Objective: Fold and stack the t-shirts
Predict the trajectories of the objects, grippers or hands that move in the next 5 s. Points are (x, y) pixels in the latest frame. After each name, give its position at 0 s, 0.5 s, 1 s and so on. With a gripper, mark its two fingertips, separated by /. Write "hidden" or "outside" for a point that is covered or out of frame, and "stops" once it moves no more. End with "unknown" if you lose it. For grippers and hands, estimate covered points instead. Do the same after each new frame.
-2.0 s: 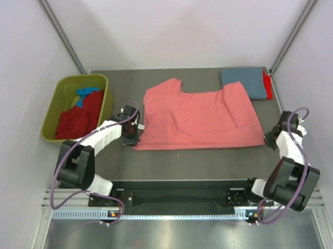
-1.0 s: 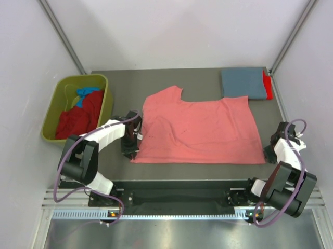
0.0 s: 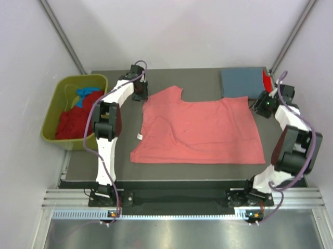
robot's left gripper: (141, 101)/(147, 100) (147, 101)/(147, 101) (145, 100)/(145, 100) (145, 100)/(148, 100) (143, 113)/(143, 113) (133, 107)/(134, 107) (130, 106)/(130, 106) (129, 107)/(130, 106) (132, 112)/(132, 112) (140, 115)/(141, 115) (146, 114)/(147, 113)
robot's right gripper: (250, 108)/(256, 112) (245, 106)/(251, 109) (245, 106)/(250, 109) (241, 102)/(247, 104) (221, 101)/(226, 103) (159, 109)/(167, 109) (144, 115)/(152, 114) (143, 123)/(151, 121) (150, 122)/(150, 122) (154, 121)/(154, 121) (157, 120)/(157, 120)

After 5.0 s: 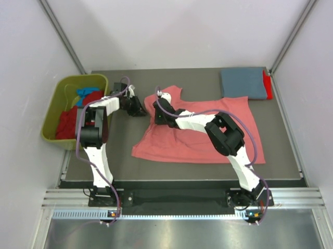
robot's left gripper: (145, 114)/(147, 114) (150, 109)/(152, 107) (150, 109)/(152, 108) (151, 108)/(153, 107) (153, 108)/(154, 108) (150, 106)/(150, 106) (144, 105)/(144, 105) (146, 118)/(146, 118) (140, 131)/(144, 131) (140, 135)/(144, 135) (137, 142)/(137, 142)
robot's right gripper: (157, 120)/(157, 120) (157, 119)/(157, 119) (157, 119)/(157, 119) (157, 119)/(157, 119) (157, 119)/(157, 119) (157, 118)/(160, 118) (173, 114)/(177, 114) (172, 113)/(177, 114) (170, 112)/(176, 113) (169, 110)/(176, 111) (176, 102)/(183, 104)

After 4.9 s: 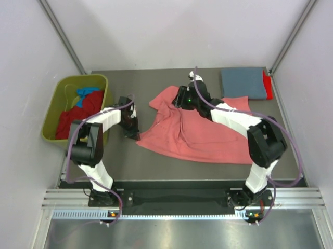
salmon pink t-shirt: (203, 130) (196, 132) (190, 133) (189, 133) (189, 133) (189, 133) (189, 133) (189, 132) (190, 129) (190, 130) (191, 134)
robot's left gripper: (139, 140)/(139, 140) (129, 155)/(129, 155) (119, 149)/(124, 147) (137, 96)/(143, 94) (144, 96)/(150, 95) (150, 94)/(155, 93) (155, 93)/(155, 93) (154, 88)/(154, 88) (150, 87)/(150, 87) (147, 89)/(147, 89) (145, 103)/(145, 103)
robot's right gripper: (173, 102)/(180, 103) (186, 108)/(193, 109) (191, 108)/(198, 110) (220, 102)/(228, 105) (237, 108)/(244, 110) (237, 105)/(244, 106) (238, 101)/(244, 102) (243, 102)/(243, 102) (246, 96)/(246, 96) (248, 98)/(248, 98) (254, 106)/(254, 106)

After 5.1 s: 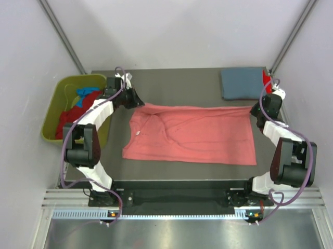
robot's left gripper: (144, 104)/(144, 104) (143, 118)/(143, 118) (143, 135)/(143, 135) (142, 136)/(142, 136) (144, 142)/(144, 142) (140, 148)/(143, 147) (136, 121)/(138, 120) (135, 121)/(136, 121) (135, 116)/(136, 115) (134, 125)/(137, 124) (136, 138)/(139, 137)
robot's right gripper: (255, 108)/(255, 108) (254, 117)/(254, 117) (253, 130)/(255, 132) (251, 133)/(255, 136) (251, 139)/(251, 139) (253, 138)/(253, 138) (248, 129)/(250, 131) (242, 131)/(243, 131) (243, 130)/(244, 131) (210, 118)/(214, 119) (162, 122)/(165, 121)

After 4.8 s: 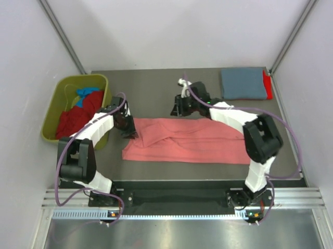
robot's left gripper: (135, 138)/(138, 137) (137, 139)/(141, 138) (141, 142)/(141, 142) (138, 144)/(138, 144) (137, 150)/(137, 150) (138, 154)/(138, 154) (136, 140)/(138, 139) (134, 127)/(136, 126) (133, 125)/(135, 125) (134, 120)/(135, 119) (129, 106)/(133, 106)
robot's right gripper: (171, 115)/(174, 114) (160, 130)/(163, 128) (163, 131)/(166, 130) (167, 133)/(167, 133) (167, 133)/(167, 133) (168, 135)/(168, 135) (168, 134)/(168, 134) (171, 127)/(172, 126) (184, 119)/(185, 119) (191, 114)/(192, 114) (175, 107)/(178, 106)

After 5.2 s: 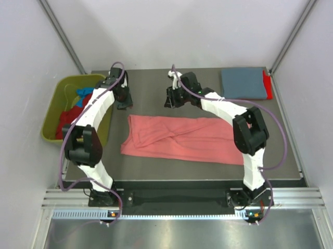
salmon pink t-shirt: (188, 139) (188, 139) (187, 136) (185, 131) (186, 119) stops
robot's left gripper: (126, 109)/(131, 108) (129, 115)/(134, 114) (131, 116)/(131, 116) (135, 98)/(135, 98) (153, 74)/(153, 74) (157, 63)/(163, 61) (179, 88)/(182, 88) (191, 146)/(195, 143) (196, 157)/(200, 154) (198, 158)/(202, 156) (200, 158)/(200, 158)
robot's right gripper: (165, 106)/(168, 105) (165, 116)/(169, 114) (169, 110)/(173, 108) (178, 104)/(182, 103) (186, 96)/(190, 95) (188, 95)/(193, 94) (215, 94)/(220, 95) (232, 99)/(237, 100) (232, 100)/(237, 102) (230, 103)/(235, 105) (230, 103)/(235, 105)

